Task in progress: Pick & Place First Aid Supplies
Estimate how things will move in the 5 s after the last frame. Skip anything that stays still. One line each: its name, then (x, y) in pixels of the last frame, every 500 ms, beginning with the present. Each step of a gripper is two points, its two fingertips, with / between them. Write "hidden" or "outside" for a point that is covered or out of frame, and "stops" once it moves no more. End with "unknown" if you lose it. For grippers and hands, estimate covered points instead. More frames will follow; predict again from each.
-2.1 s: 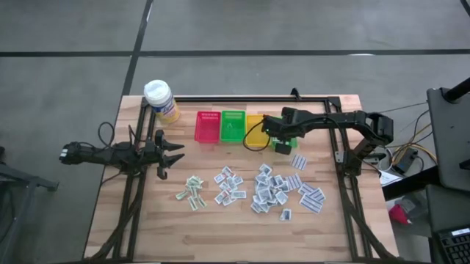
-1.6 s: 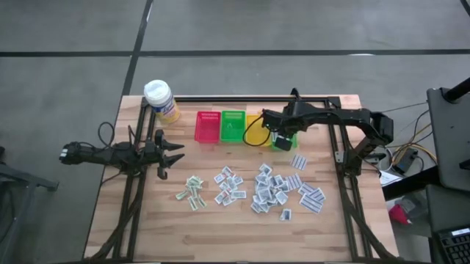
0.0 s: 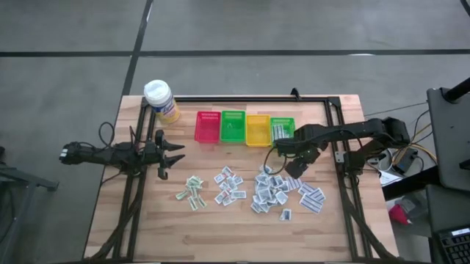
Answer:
robot's right gripper: (303, 167)/(308, 163) (305, 168)/(312, 165) (300, 165)/(308, 163) (301, 166)/(309, 164) (305, 168)/(313, 165) (306, 172)/(313, 170) (306, 172)/(311, 171) (307, 172)/(308, 172) (305, 169)/(305, 169) (289, 158)/(289, 158) (283, 145)/(283, 145)

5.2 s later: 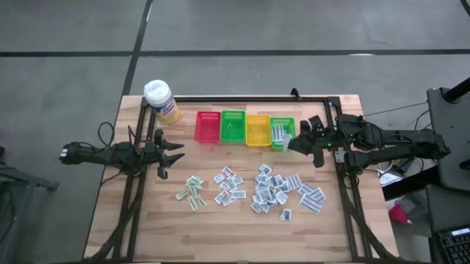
striped bandage packet: (287, 143) (279, 144) (279, 139) (281, 136) (281, 137) (281, 137) (281, 137) (281, 136) hidden (281, 136) (281, 136)
robot's right gripper: (283, 146)/(283, 146) (277, 147)/(277, 147) (282, 141)/(282, 141) (286, 128)/(286, 128) (285, 131)/(285, 131) (285, 134)/(286, 134) (285, 135)/(287, 133) (284, 138)/(288, 135) (287, 154)/(290, 153) (292, 174)/(298, 170) (293, 180)/(300, 176)

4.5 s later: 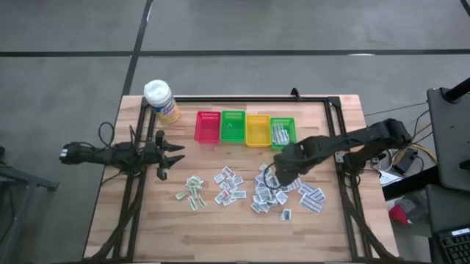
striped bandage packet: (293, 182) (293, 182) (293, 182) (293, 182) (294, 182) (297, 181) (292, 173) (287, 165) (287, 160) (286, 156) (278, 143)
robot's right gripper: (292, 174)/(298, 170) (293, 180)/(300, 176) (291, 176)/(298, 172) (292, 177)/(299, 173) (295, 178)/(300, 175) (297, 175)/(299, 175) (292, 172)/(292, 172) (285, 163)/(285, 163) (281, 157)/(281, 157) (281, 151)/(281, 151) (275, 137)/(275, 137)

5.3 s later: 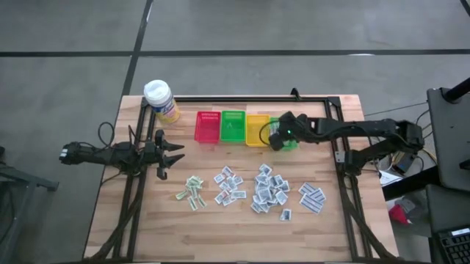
robot's right gripper: (278, 130)/(278, 130) (284, 129)/(284, 129) (284, 134)/(284, 134) (283, 134)/(285, 133) (284, 136)/(287, 134) (292, 160)/(293, 159) (297, 185)/(298, 183) (304, 185)/(306, 182) (306, 188)/(311, 181) (308, 190)/(314, 184) (308, 191)/(314, 184)

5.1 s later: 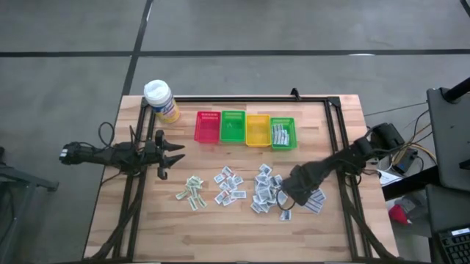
striped bandage packet: (315, 197) (315, 197) (312, 194) (311, 193) (308, 191) (308, 188) (308, 182) (316, 171) hidden (285, 153) (282, 154)
striped bandage packet: (309, 192) (309, 192) (307, 191) (306, 189) (304, 188) (303, 187) (301, 185) stops
striped bandage packet: (311, 204) (311, 204) (308, 202) (306, 201) (303, 199) (303, 197) (300, 196) stops
robot's right gripper: (308, 191)/(313, 185) (308, 189)/(309, 188) (305, 188)/(307, 185) (301, 186)/(306, 180) (299, 184)/(304, 180) (302, 183)/(304, 182) (301, 175)/(301, 175) (315, 164)/(315, 164) (303, 149)/(303, 149) (277, 146)/(277, 146) (273, 151)/(273, 151)

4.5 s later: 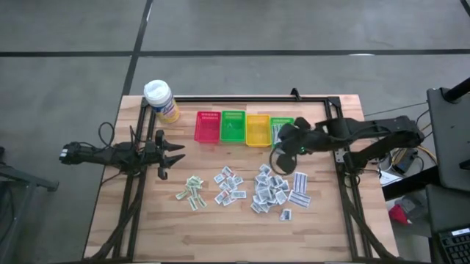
striped bandage packet: (285, 153) (282, 154) (281, 140) (281, 137) (281, 136) (281, 136) (281, 135) (281, 135) (281, 135) hidden hidden
robot's right gripper: (277, 146)/(277, 146) (273, 151)/(273, 151) (273, 123)/(273, 123) (278, 112)/(278, 112) (286, 125)/(286, 125) (284, 128)/(284, 128) (284, 126)/(284, 126) (281, 125)/(284, 125) (278, 137)/(283, 136) (287, 159)/(291, 157) (292, 168)/(298, 166)

